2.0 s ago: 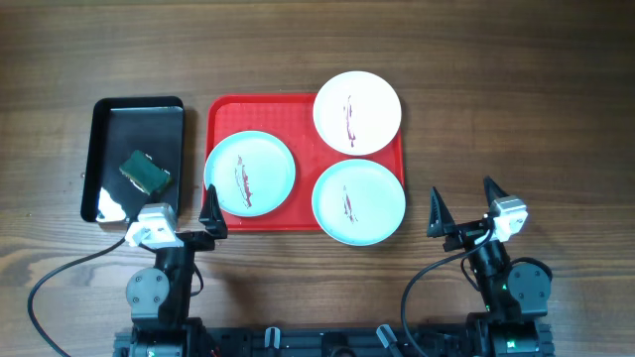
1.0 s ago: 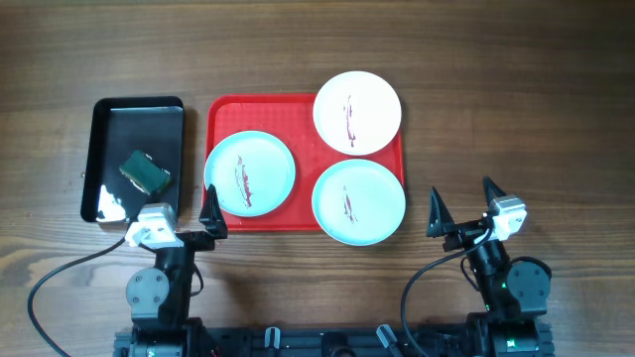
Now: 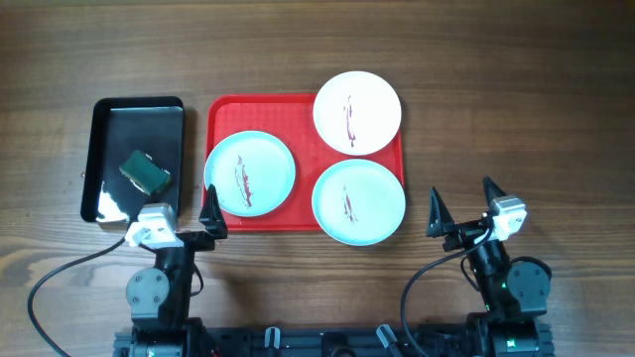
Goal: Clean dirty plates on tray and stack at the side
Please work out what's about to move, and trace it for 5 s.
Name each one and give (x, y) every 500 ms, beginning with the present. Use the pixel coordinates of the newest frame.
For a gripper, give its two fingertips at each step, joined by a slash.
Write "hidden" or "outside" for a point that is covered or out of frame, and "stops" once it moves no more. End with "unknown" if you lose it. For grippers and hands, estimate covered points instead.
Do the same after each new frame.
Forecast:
green sponge: (145, 174) (145, 174) (145, 174) hidden (145, 174) (145, 174) (145, 174) (145, 174) (146, 175) (156, 165) (168, 152)
robot's left gripper: (159, 191)/(210, 186) (161, 191)/(211, 187) (171, 193)/(218, 186) (161, 168)/(212, 150) (170, 145)/(216, 120) (96, 186)/(135, 144) (96, 182)/(135, 142) (105, 179)/(136, 146) (132, 180)/(157, 153) (142, 187)/(159, 171) (164, 168)/(164, 168)
robot's right gripper: (433, 188)/(483, 178) (432, 188)/(481, 179) (437, 181)/(488, 169) (430, 146)/(481, 133) (385, 117)/(426, 108) (295, 138)/(319, 132) (286, 156)/(296, 154) (289, 159)/(290, 159) stops

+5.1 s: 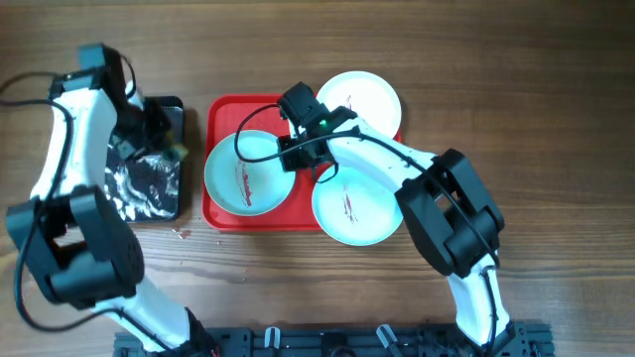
green sponge: (171, 150) (238, 165) (265, 177) (262, 155) (260, 186) (227, 160) (218, 121) (225, 131) (218, 131) (210, 131) (205, 131)
light blue plate: (250, 173) (258, 169) (265, 166) (261, 159) (259, 169) (252, 168) (267, 159) (289, 141) (293, 138) (298, 134) (357, 130)
robot's left gripper: (169, 146)/(169, 146) (231, 167)/(231, 167) (279, 182)/(279, 182) (250, 139)/(250, 139) (272, 195)/(272, 195) (214, 165)/(215, 164) (223, 116)/(223, 116) (209, 120)/(209, 120) (200, 122)/(201, 122) stops
robot's right gripper: (290, 160)/(290, 160) (295, 158)/(295, 158) (301, 153)/(302, 153) (300, 151)/(300, 151) (298, 157)/(298, 157) (292, 160)/(292, 160) (301, 163)/(301, 163) (336, 120)/(337, 119) (326, 87)/(326, 87) (318, 110)/(318, 109) (436, 93)/(436, 93)

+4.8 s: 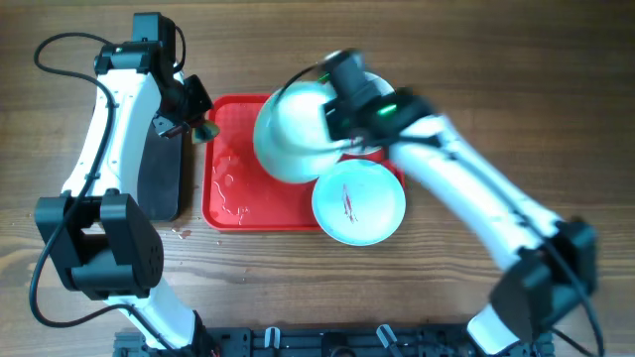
green sponge: (205, 131) (205, 131) (205, 130) (205, 129) (205, 129) (205, 129) (205, 129) (216, 137) (247, 179) (282, 170) (271, 173)
light blue plate: (301, 132) (440, 127) (466, 136) (462, 148) stops
light blue plate: (358, 202) (358, 202) (358, 202) (358, 202) (358, 202) (322, 202) (289, 178) (279, 181) (273, 176) (274, 167) (268, 176)
robot's left gripper: (200, 122)/(201, 122) (200, 121)/(201, 121) (200, 120)/(201, 119) (200, 119)/(201, 119) (200, 120)/(201, 120) (200, 120)/(201, 120) (200, 119)/(201, 119) (214, 124)/(214, 124) (251, 185)/(251, 185) (278, 161)/(278, 161) (261, 156)/(261, 156)
robot's right gripper: (348, 110)/(348, 110) (507, 130)/(507, 131) (488, 159)/(507, 174) (403, 180)/(423, 183) (395, 199)/(403, 200) (368, 195)/(368, 195) (318, 177)/(335, 179) (320, 176)/(322, 176) (314, 172)/(314, 172) (316, 167)/(316, 167) (310, 170)/(310, 171)

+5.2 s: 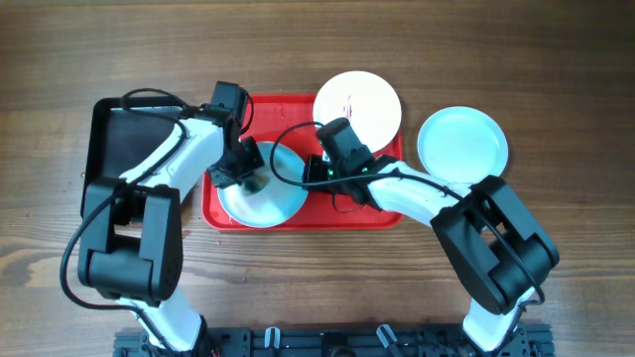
green sponge: (254, 180) (279, 181) (275, 170) (254, 184) (270, 178) (248, 149) (240, 138) (233, 128) stops
light blue plate: (263, 184) (266, 180) (264, 179) (262, 185) (265, 180) (270, 169) (291, 154) (311, 138) (308, 122) (311, 159) (379, 145)
robot's left gripper: (248, 176)/(248, 176) (284, 173)/(284, 173) (288, 161)/(289, 161) (232, 198)/(232, 198) (293, 177)/(294, 177) (228, 127)/(228, 127) (221, 117)/(221, 117) (227, 117)/(227, 117) stops
robot's right gripper: (305, 176)/(306, 176) (308, 178)/(309, 178) (310, 174)/(310, 174) (305, 177)/(305, 177) (309, 173)/(309, 173) (310, 174)/(310, 175) (341, 169)/(341, 169) (355, 141)/(355, 141) (344, 117)/(344, 117) (341, 153)/(341, 153) (438, 128)/(438, 129)

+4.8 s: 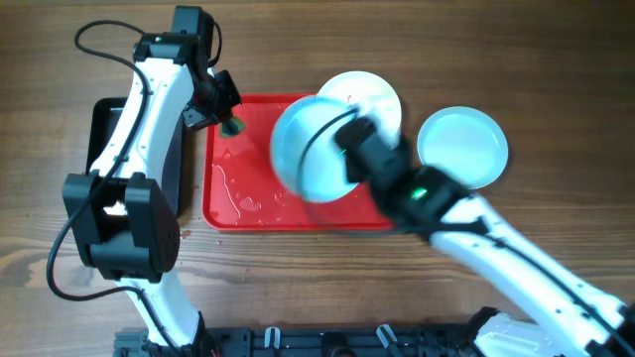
green sponge: (231, 126) (231, 126) (231, 126) (231, 126) (231, 126) (231, 126) (233, 126) (267, 142) (289, 160) (297, 153) (294, 142)
light blue plate: (319, 148) (468, 140) (461, 146) stops
white plate: (357, 113) (357, 113) (357, 113) (357, 113) (344, 127) (312, 162) (303, 155) (299, 147) (298, 147) (297, 148) (295, 151)
robot's left gripper: (227, 117)/(227, 117) (227, 117)/(227, 117) (227, 117)/(227, 117) (227, 117)/(227, 117) (227, 117)/(227, 117) (227, 117)/(227, 117) (227, 117)/(227, 117) (265, 130)/(265, 130) (284, 153)/(284, 153) (314, 155)/(314, 155) (287, 136)/(287, 136)
robot's right gripper: (369, 138)/(370, 138) (512, 157)/(513, 158) (478, 154)/(500, 167) (392, 131)/(404, 135) (375, 152)/(376, 153) (338, 154)/(362, 150) (338, 140)/(342, 139) (339, 154)/(340, 154) (338, 154)/(338, 154) stops

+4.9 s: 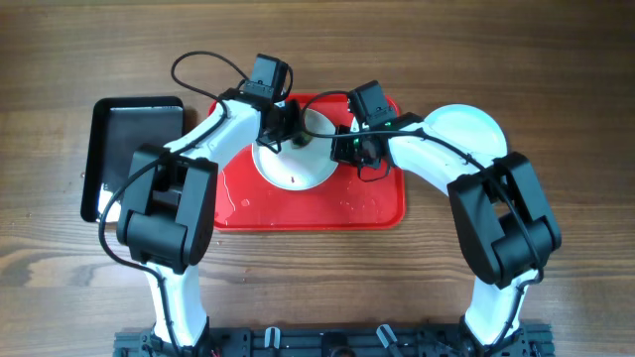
green sponge: (301, 136) (267, 166) (280, 155) (305, 133) (278, 164) (302, 177) (315, 152) (294, 134) (216, 104) (231, 119) (243, 124)
white plate: (296, 149) (291, 162) (291, 161) (293, 157) (292, 162) (295, 157) (297, 151) (294, 151) (293, 159) (341, 131) (354, 114)
robot's left gripper: (294, 131)/(294, 131) (255, 165)/(256, 165) (314, 173)/(314, 173) (311, 122)/(311, 122) (268, 151)/(268, 151) (307, 174)/(307, 174) (341, 150)/(341, 150) (276, 125)/(276, 125) (209, 99)/(209, 99) (227, 111)/(227, 111) (244, 119)/(244, 119)
robot's right gripper: (336, 155)/(337, 155) (331, 159)/(331, 159) (333, 158)/(334, 158) (334, 157)/(335, 158) (333, 158)/(334, 158) (334, 156)/(335, 156) (343, 150)/(343, 150) (331, 156)/(332, 156) (335, 166)/(335, 166) (387, 133)/(388, 133) (397, 122)/(398, 122)

